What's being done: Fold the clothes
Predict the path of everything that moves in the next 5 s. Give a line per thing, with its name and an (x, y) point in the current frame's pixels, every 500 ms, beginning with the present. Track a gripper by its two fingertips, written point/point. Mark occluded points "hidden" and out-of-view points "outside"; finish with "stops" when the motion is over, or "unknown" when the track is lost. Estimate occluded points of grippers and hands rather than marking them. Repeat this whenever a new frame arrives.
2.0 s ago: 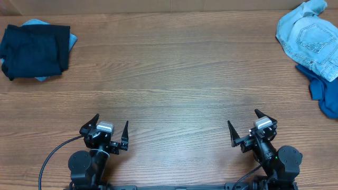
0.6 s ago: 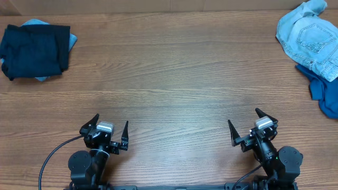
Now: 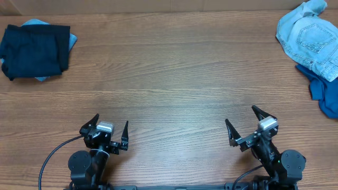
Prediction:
light blue denim jeans: (313, 40) (313, 40) (313, 40) (313, 40) (313, 40) (313, 40) (313, 40) (313, 40) (308, 36) (285, 39) (238, 45)
robot's right gripper: (224, 120)/(249, 107) (230, 105)/(252, 98) (228, 69)/(247, 74) (297, 23)/(317, 43) outside outside (333, 57)/outside (335, 65)/(335, 65) outside outside outside

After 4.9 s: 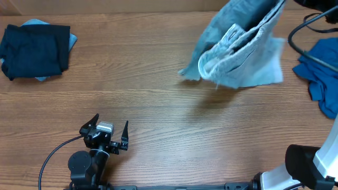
light blue denim jeans: (241, 45) (226, 43) (220, 43) (216, 44) (212, 45) (209, 45) (206, 45) (203, 46) (200, 46) stops
robot's left gripper: (100, 115)/(127, 121) (100, 115)/(127, 121) (109, 110)/(135, 121) (102, 75)/(133, 95) (124, 67)/(145, 84) (100, 79)/(133, 81) (149, 71)/(182, 86) (170, 78)/(200, 88) (186, 86)/(217, 98) (182, 83)/(215, 95) (187, 80)/(219, 90)

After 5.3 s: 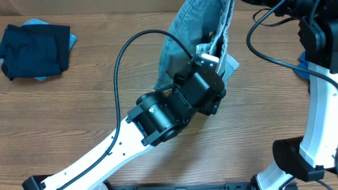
light blue denim jeans: (200, 45) (195, 44) (192, 47) (194, 62) (188, 80) (142, 55) (123, 54) (114, 54) (109, 54) (110, 57) (107, 57)
robot's left gripper: (191, 81)/(214, 89) (190, 79)/(217, 89) (202, 83)/(203, 83) (200, 67)/(201, 67) (177, 44)/(178, 44) (135, 28)/(136, 29) (110, 23)/(111, 23) (92, 16)/(94, 16) (91, 10)/(92, 10) (88, 16)/(89, 16) (91, 17)/(92, 17)
robot's right gripper: outside outside outside outside (227, 8)/(251, 13) (230, 19)/(251, 26) (203, 34)/(220, 27) (195, 47)/(202, 27) (181, 59)/(182, 38) (176, 57)/(176, 34) (171, 58)/(171, 34)

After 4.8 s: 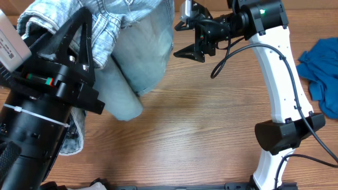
light blue denim jeans: (106, 57) (108, 58) (106, 61) (125, 56) (144, 51) (159, 37) (174, 20) (189, 19) (194, 18) (192, 10) (191, 13)
robot's left gripper: (90, 16)/(91, 17) (91, 17)/(93, 17) (80, 17)/(81, 17) (111, 18)/(117, 18) (98, 12)/(99, 12) outside outside outside outside outside outside
robot's right gripper: (174, 56)/(175, 32) (171, 55)/(171, 51) (181, 52)/(181, 52) (195, 41)/(195, 41) (226, 23)/(226, 23) (239, 9)/(239, 9) outside outside outside outside outside

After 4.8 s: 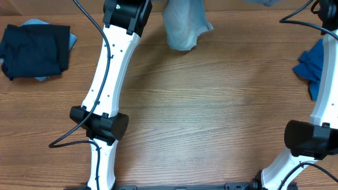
light blue denim jeans: (191, 8) (191, 21) (190, 34) (167, 75) (162, 84) (162, 84) (162, 84) (172, 87) (180, 89) stops
robot's left gripper: outside outside (163, 8)/(165, 8) (137, 40)/(147, 41) (141, 42)/(149, 43) (156, 45)/(182, 52) (139, 42)/(175, 49) (118, 46)/(162, 52) (120, 47)/(165, 54) (114, 43)/(153, 46) (135, 60)/(162, 63)
robot's right gripper: outside outside (280, 21)/(281, 21) (265, 39)/(269, 39) (241, 40)/(257, 44) (227, 78)/(230, 78) (207, 99)/(208, 99) (223, 95)/(223, 95) (271, 86)/(272, 86) (232, 43)/(240, 46) (204, 31)/(216, 32)

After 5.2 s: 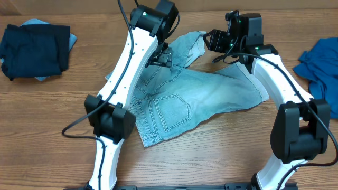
light blue denim jeans: (180, 89) (180, 89) (180, 89) (179, 88) (175, 87) (168, 84) stops
robot's left gripper: (137, 63)/(161, 65) (138, 71)/(148, 71) (122, 75)/(127, 75) (127, 82)/(131, 82) (110, 65)/(114, 64) (91, 47)/(96, 47) (147, 68)/(153, 69) (155, 76)/(162, 77) (158, 71)/(165, 74) (116, 68)/(131, 70) (140, 103)/(160, 107)
robot's right gripper: (203, 38)/(214, 41) (204, 40)/(215, 42) (204, 42)/(215, 44) (204, 42)/(215, 45) (204, 46)/(215, 49) (202, 44)/(217, 48) (204, 43)/(213, 44) (214, 62)/(221, 64) (225, 67)/(239, 74) (226, 79)/(242, 87) (227, 85)/(245, 97)

